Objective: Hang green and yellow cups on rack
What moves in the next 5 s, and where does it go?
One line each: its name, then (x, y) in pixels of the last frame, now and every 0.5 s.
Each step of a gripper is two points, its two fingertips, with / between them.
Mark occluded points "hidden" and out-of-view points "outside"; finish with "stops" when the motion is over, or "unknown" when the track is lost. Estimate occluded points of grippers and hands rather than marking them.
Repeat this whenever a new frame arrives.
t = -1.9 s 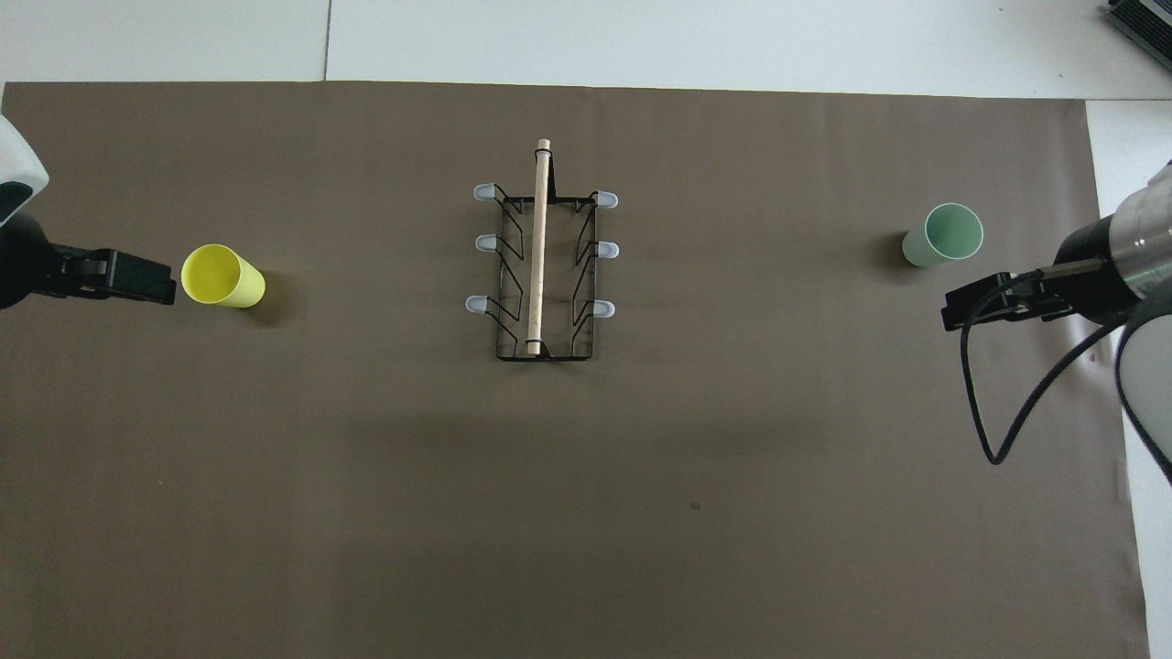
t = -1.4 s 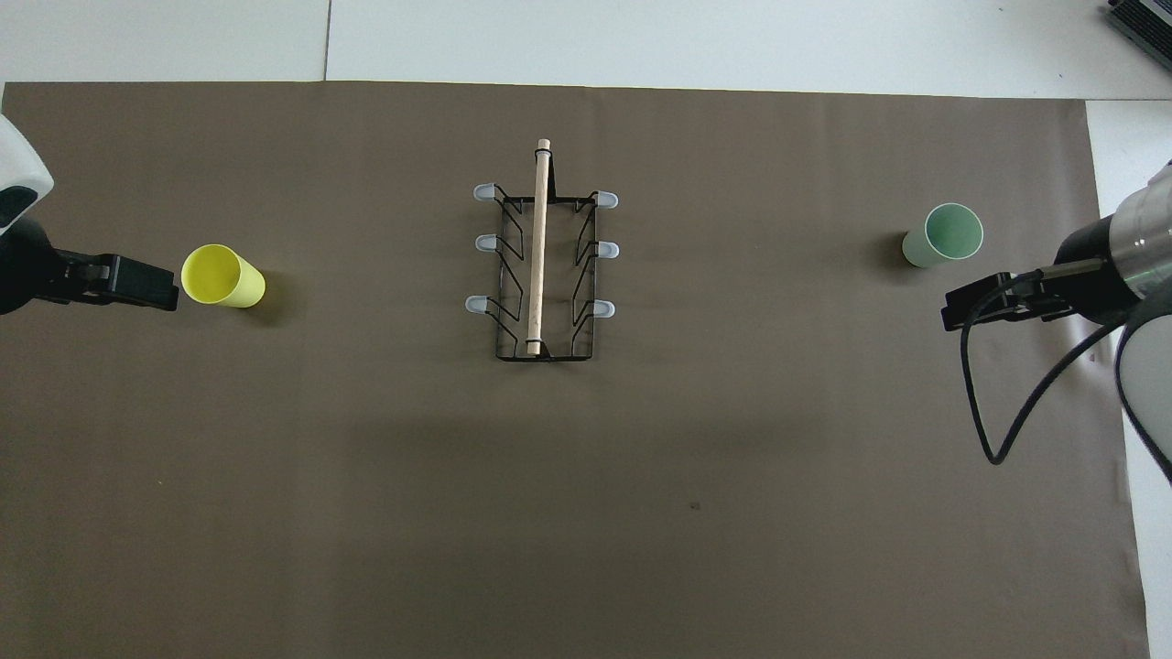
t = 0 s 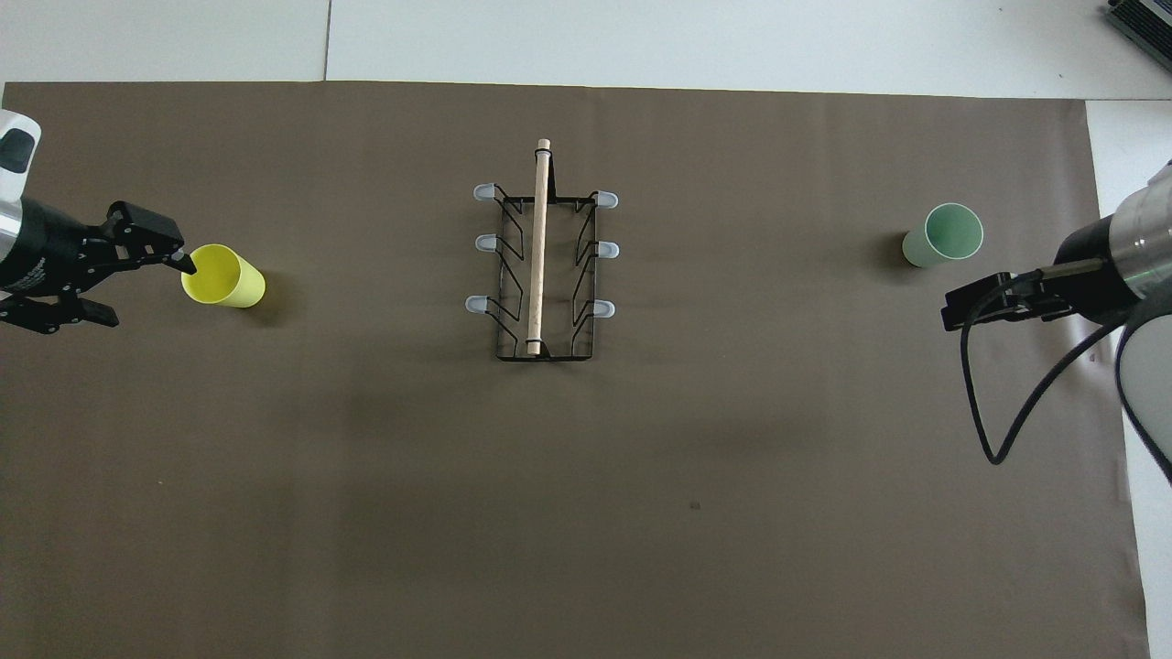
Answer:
green cup: (943, 234) (943, 234) (943, 234) (943, 234) (943, 234) (943, 234) (943, 234) (943, 234) (946, 234) (958, 238) (974, 243)
robot's left gripper: (185, 266)/(113, 314) (127, 260)/(71, 330) (80, 258)/(45, 337) (48, 283)/(38, 365) (53, 290)/(75, 363) (109, 291)/(148, 342) (134, 273)/(179, 319) (156, 272)/(203, 315) (184, 252)/(233, 294) (199, 247)/(248, 290) (214, 249)/(263, 291)
robot's right gripper: (1042, 310)/(951, 319) (1042, 310)/(951, 319) (1061, 310)/(970, 316) (1078, 261)/(994, 301) (1034, 195)/(994, 272) (937, 195)/(935, 269) (888, 220)/(910, 282) (871, 230)/(903, 283) (907, 220)/(937, 274) (937, 212)/(962, 268) (955, 218)/(972, 258)

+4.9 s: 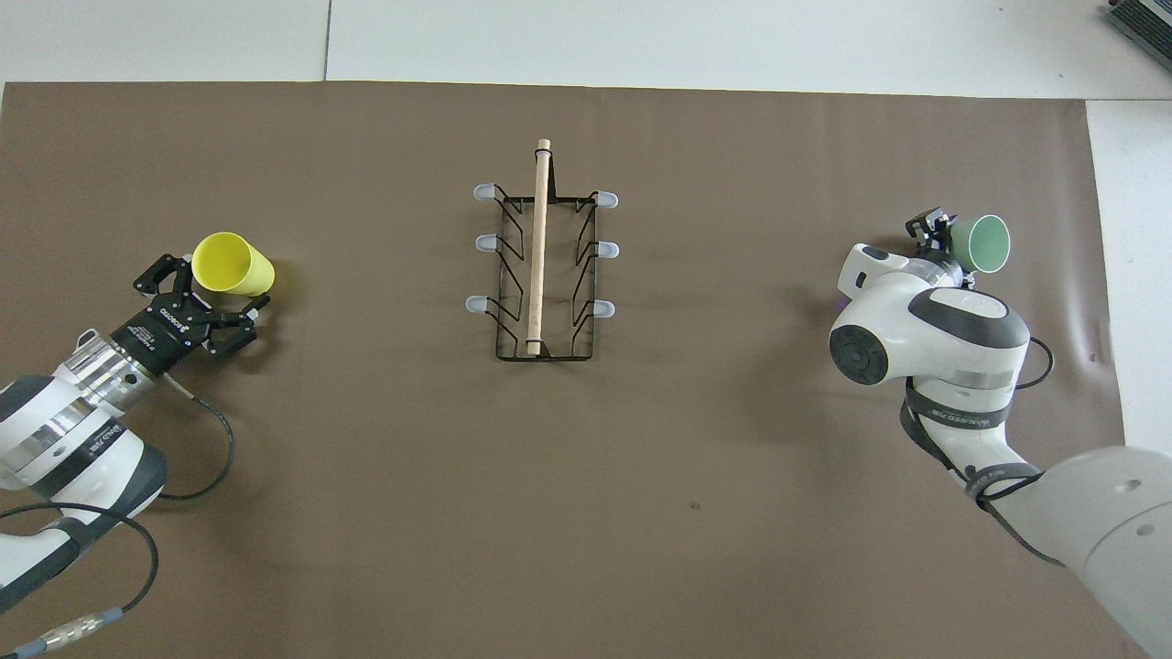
yellow cup: (231, 264) (234, 263) (239, 255) (235, 234) (240, 231) (236, 249) (236, 254) (247, 245) (265, 220) (267, 212) (258, 207)
green cup: (972, 243) (984, 241) (998, 240) hidden (875, 282) (816, 273) (772, 245) (745, 231) (706, 240) (617, 275) (603, 264)
robot's left gripper: (213, 250)/(262, 292) (225, 245)/(271, 283) (234, 236)/(272, 267) (234, 207)/(263, 248) (239, 196)/(254, 246) (238, 199)/(231, 249) (247, 225)/(216, 270) (259, 212)/(224, 260) (250, 178)/(227, 233) (247, 173)/(224, 228) (237, 167)/(212, 221)
robot's right gripper: (953, 217)/(972, 260) (967, 214)/(982, 255) (979, 214)/(987, 260) (960, 228)/(958, 278) (881, 258)/(866, 308) (814, 258)/(790, 304) (764, 231)/(740, 277) (736, 203)/(714, 255) (710, 210)/(685, 259) (610, 253)/(577, 297) (600, 238)/(565, 280)

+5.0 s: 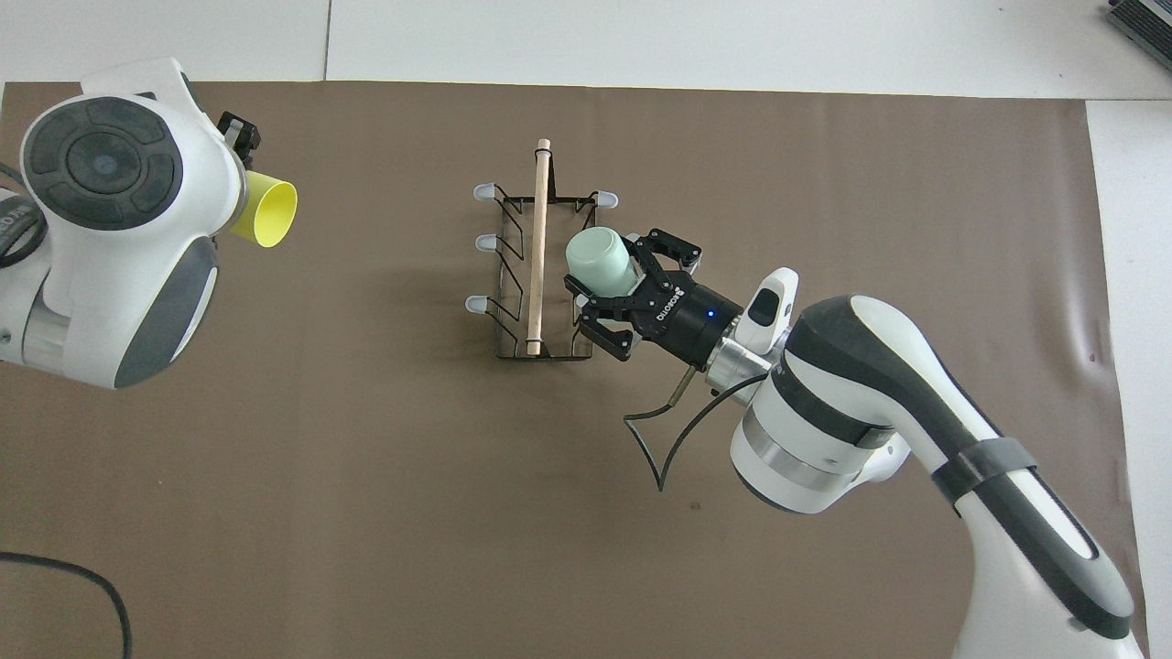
yellow cup: (258, 207) (258, 209) (259, 208) (267, 203) hidden (299, 253) hidden (377, 273) (410, 276) (435, 284) (448, 299)
green cup: (603, 264) (603, 276) (602, 304) (601, 322) (599, 320) (597, 322) (597, 322) hidden hidden hidden hidden
robot's left gripper: (237, 167)/(212, 221) (238, 168)/(212, 222) (239, 167)/(213, 220) (245, 161)/(219, 215) (314, 209)/(288, 260) (314, 219)/(290, 271) (347, 247)/(326, 301) (370, 246)/(357, 302) (411, 243)/(394, 299) (420, 249)/(399, 303) (445, 268)/(422, 319)
robot's right gripper: (600, 239)/(566, 280) (601, 252)/(567, 290) (597, 282)/(566, 320) (599, 293)/(566, 333) (607, 266)/(563, 320) (660, 200)/(620, 270) (740, 192)/(718, 269) (805, 226)/(806, 304) (891, 283)/(894, 364) (964, 299)/(938, 373) (992, 337)/(935, 391)

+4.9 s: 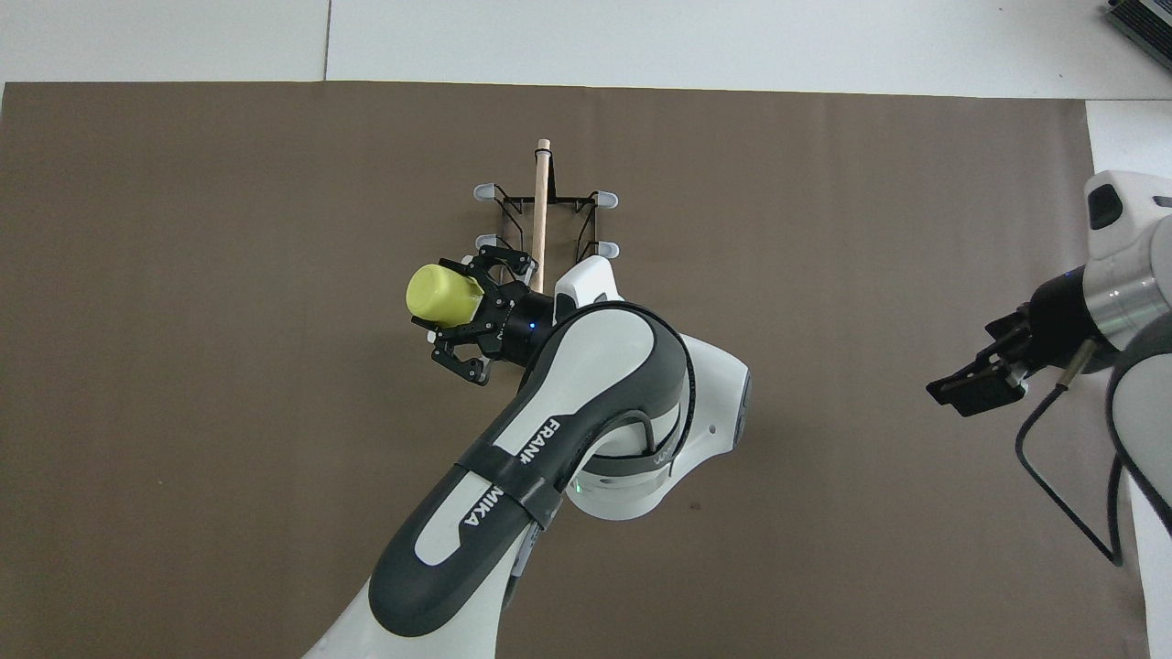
yellow cup: (447, 297) (455, 308) (460, 310) (474, 310) (487, 309) hidden (489, 309) stops
robot's left gripper: (442, 265)/(418, 317) (448, 277)/(423, 327) (456, 279)/(431, 328) (470, 272)/(435, 341) (458, 252)/(423, 322) (345, 195)/(298, 264) (270, 189)/(195, 236) (196, 205)/(106, 219) (159, 281)/(61, 278) (145, 308)/(41, 304) (141, 317)/(37, 313)
robot's right gripper: (992, 336)/(937, 391) (1022, 334)/(955, 377) (1042, 316)/(962, 341) (1036, 295)/(952, 313) (1011, 306)/(926, 322) (1010, 305)/(924, 317) (1011, 301)/(924, 313) (1035, 286)/(944, 300) (1053, 282)/(960, 295) (1054, 267)/(960, 280) (1045, 267)/(952, 279)

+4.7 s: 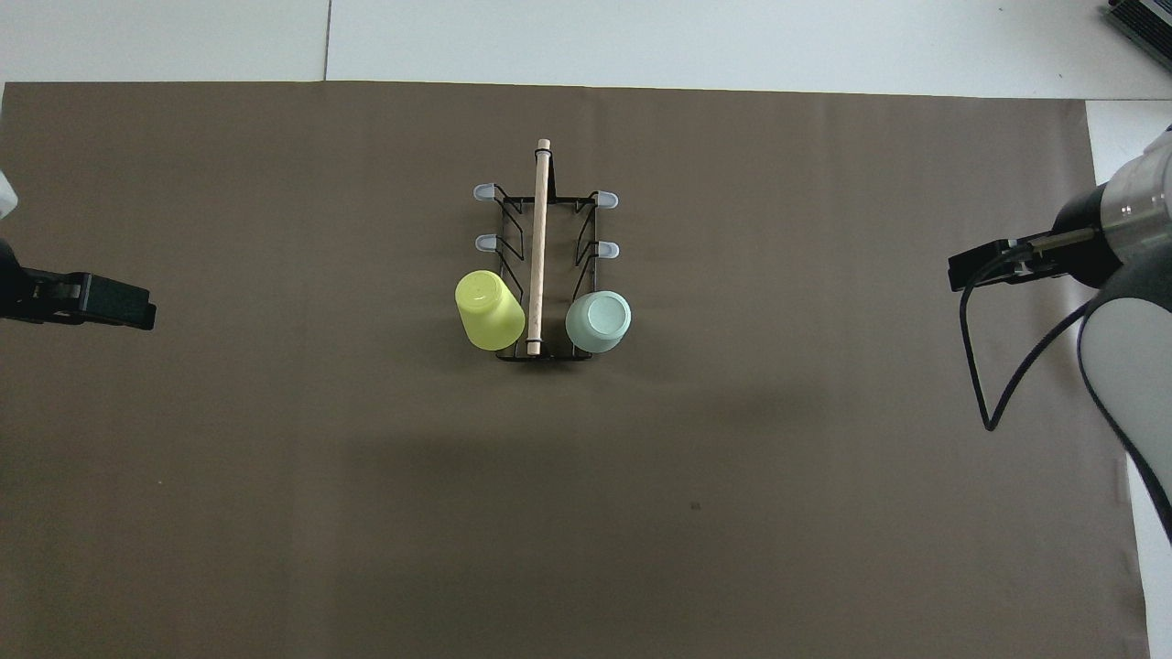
robot's right gripper: (1051, 266)/(958, 279) (1044, 267)/(952, 279) (1045, 267)/(953, 279) (1045, 267)/(953, 279) (1045, 267)/(953, 279) (1051, 267)/(959, 278) (1166, 270)/(1070, 277) outside/(1109, 278) outside/(1120, 278) stops

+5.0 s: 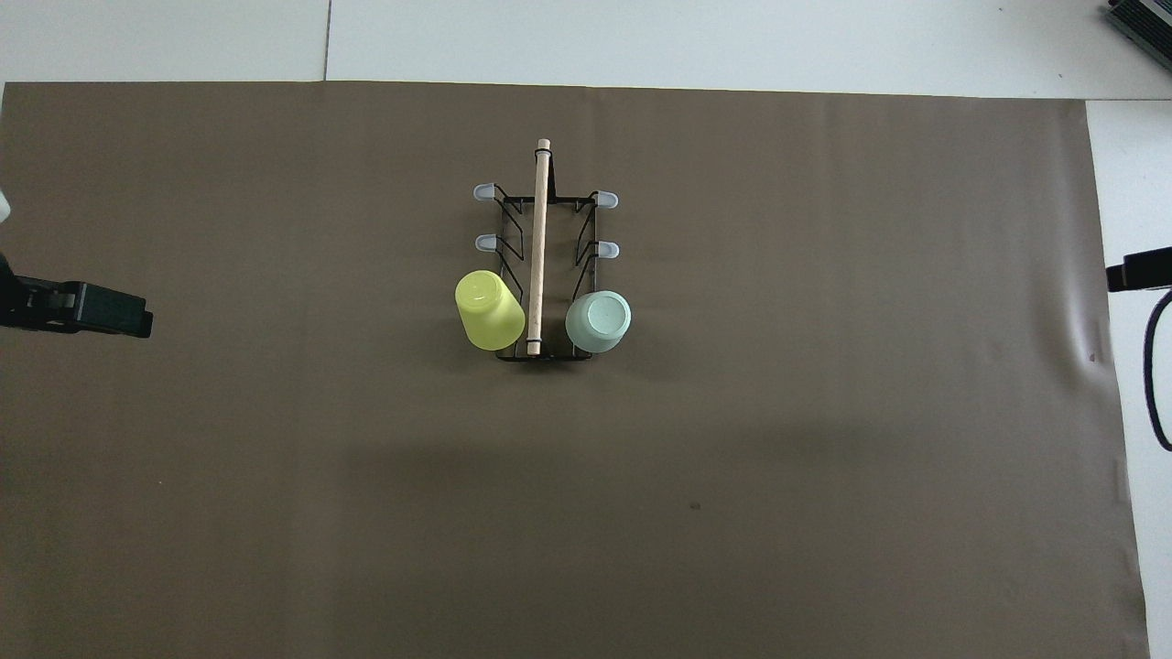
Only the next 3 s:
robot's right gripper: outside/(1119, 278) outside/(1084, 289) (1163, 305)/(1070, 316) outside/(1079, 333) outside/(1085, 316) stops

